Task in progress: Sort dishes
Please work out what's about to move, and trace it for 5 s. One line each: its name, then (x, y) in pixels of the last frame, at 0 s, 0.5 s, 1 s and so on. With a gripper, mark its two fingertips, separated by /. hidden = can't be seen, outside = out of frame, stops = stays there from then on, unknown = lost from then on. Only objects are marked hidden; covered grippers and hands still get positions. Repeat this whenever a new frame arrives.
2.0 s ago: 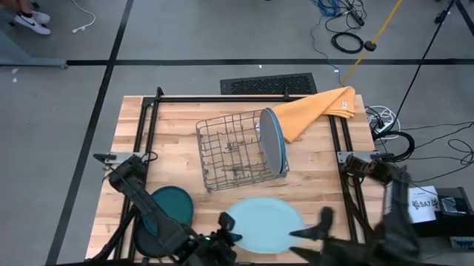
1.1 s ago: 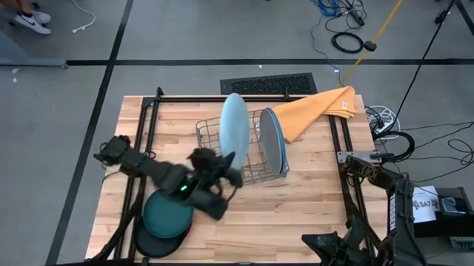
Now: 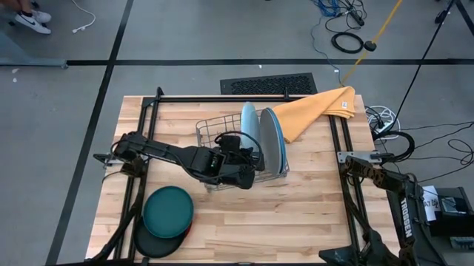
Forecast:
light blue plate: (250, 135) (254, 141) (254, 140) (252, 140) (249, 140) (250, 141) (252, 142) (255, 144) (260, 144) (266, 144) (268, 144)
robot's left gripper: (252, 147)/(253, 147) (260, 154)/(260, 154) (257, 152)/(258, 152) (255, 154)/(255, 154) (249, 154)/(250, 154) (252, 152)/(253, 152) (255, 152)/(255, 152) (258, 153)/(262, 153) (273, 155)/(281, 158) (273, 156)/(281, 161) (231, 176)/(236, 185)

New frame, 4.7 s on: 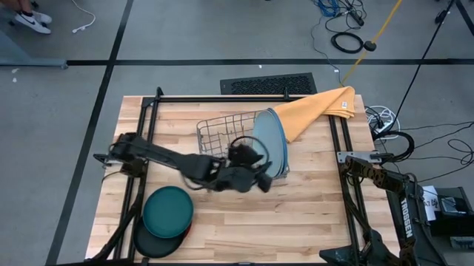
dark teal plate: (168, 211) (168, 211) (168, 211) (168, 211) (168, 211) (168, 211) (177, 202) (193, 183) (209, 165) (239, 135) (257, 112)
black plate: (160, 232) (160, 232) (160, 232) (160, 232) (160, 232) (160, 232) (161, 228) (164, 220) (167, 213) stops
robot's left gripper: (265, 155)/(272, 162) (214, 197)/(218, 207) (193, 222)/(196, 232) (188, 221)/(191, 230) (187, 222)/(190, 231) (188, 224)/(191, 232) (185, 222)/(186, 227) (184, 224)/(184, 224) (215, 192)/(215, 192) (252, 163)/(252, 163) (271, 119)/(271, 119)

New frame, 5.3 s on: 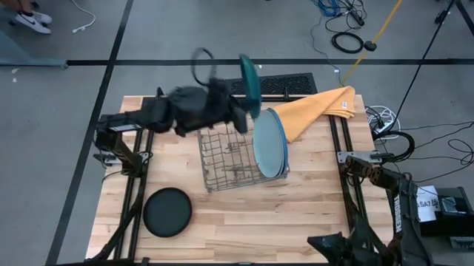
dark teal plate: (250, 86) (247, 78) (241, 109) (235, 137) (237, 144) (245, 147) (252, 150) (252, 153) (250, 152) (253, 151) (254, 151)
robot's left gripper: (259, 98)/(259, 98) (250, 89)/(250, 89) (254, 133)/(254, 133) (239, 152)/(239, 152) (244, 157)/(244, 157) (248, 159)/(248, 159) (252, 161)/(252, 161) (257, 164)/(257, 164) (255, 162)/(255, 162) (259, 160)/(259, 160) (259, 161)/(259, 161)
robot's right gripper: (308, 238)/(308, 238) (291, 211)/(291, 211) (288, 225)/(288, 225) (315, 249)/(315, 249) stops

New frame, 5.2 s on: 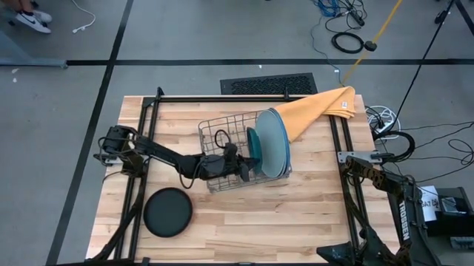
robot's left gripper: (260, 160)/(260, 160) (259, 159)/(260, 160) (258, 160)/(262, 162) (257, 161)/(260, 164) (256, 159)/(259, 162) (258, 158)/(262, 162) (259, 156)/(265, 161) (262, 157)/(269, 163) (265, 158)/(271, 163) (270, 161)/(270, 161) (269, 156)/(269, 156)

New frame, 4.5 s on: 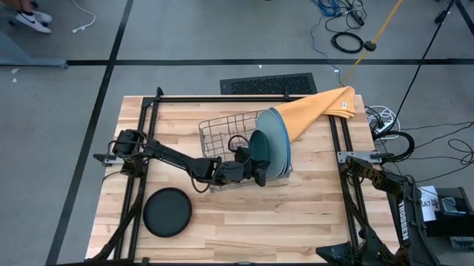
dark teal plate: (259, 154) (258, 152) (256, 151) (255, 150) (255, 149) (255, 148) (252, 147) (248, 149) (239, 155) stops
robot's left gripper: (270, 161)/(270, 161) (269, 156)/(269, 156) (266, 153)/(266, 153) (257, 153)/(257, 153) (257, 155)/(259, 156) (256, 157)/(259, 158) (249, 156)/(253, 157) (242, 153)/(246, 156) (228, 165)/(231, 171) (212, 185)/(215, 193) (214, 197)/(216, 205)
robot's right gripper: (317, 250)/(317, 250) (317, 250)/(317, 250) (317, 250)/(317, 250) (316, 249)/(316, 249) (315, 250)/(315, 250) (315, 250)/(315, 250) (315, 250)/(315, 250) (315, 250)/(315, 250) (315, 250)/(315, 250) (313, 247)/(313, 247) (276, 214)/(276, 214)

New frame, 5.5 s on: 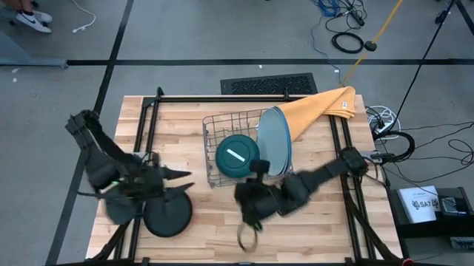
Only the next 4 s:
robot's left gripper: (193, 174)/(195, 183) (173, 180)/(176, 191) (173, 180)/(175, 191) (185, 177)/(188, 186) (203, 175)/(207, 184) (249, 171)/(251, 180) (251, 152)/(251, 161) (236, 137)/(235, 149) (225, 133)/(229, 144)
robot's right gripper: (238, 184)/(238, 184) (239, 159)/(239, 159) (242, 156)/(242, 156) (243, 156)/(243, 156) (253, 182)/(253, 182) (273, 203)/(273, 203) (288, 219)/(288, 219) (294, 227)/(294, 227) (295, 228)/(295, 228)

